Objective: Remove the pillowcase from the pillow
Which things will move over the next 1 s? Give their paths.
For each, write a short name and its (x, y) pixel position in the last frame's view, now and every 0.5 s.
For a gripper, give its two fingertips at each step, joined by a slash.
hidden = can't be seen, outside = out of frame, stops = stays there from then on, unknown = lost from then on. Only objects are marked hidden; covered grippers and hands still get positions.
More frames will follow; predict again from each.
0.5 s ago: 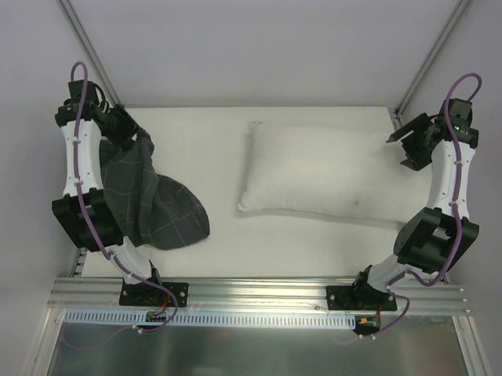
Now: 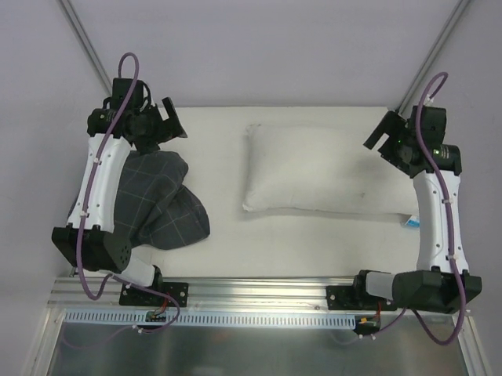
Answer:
robot's left gripper: (159, 147)/(185, 135) (188, 167)/(216, 165) (176, 191)/(203, 192)
robot's right gripper: (368, 144)/(393, 161) (358, 160)/(388, 168) (363, 179)/(394, 187)

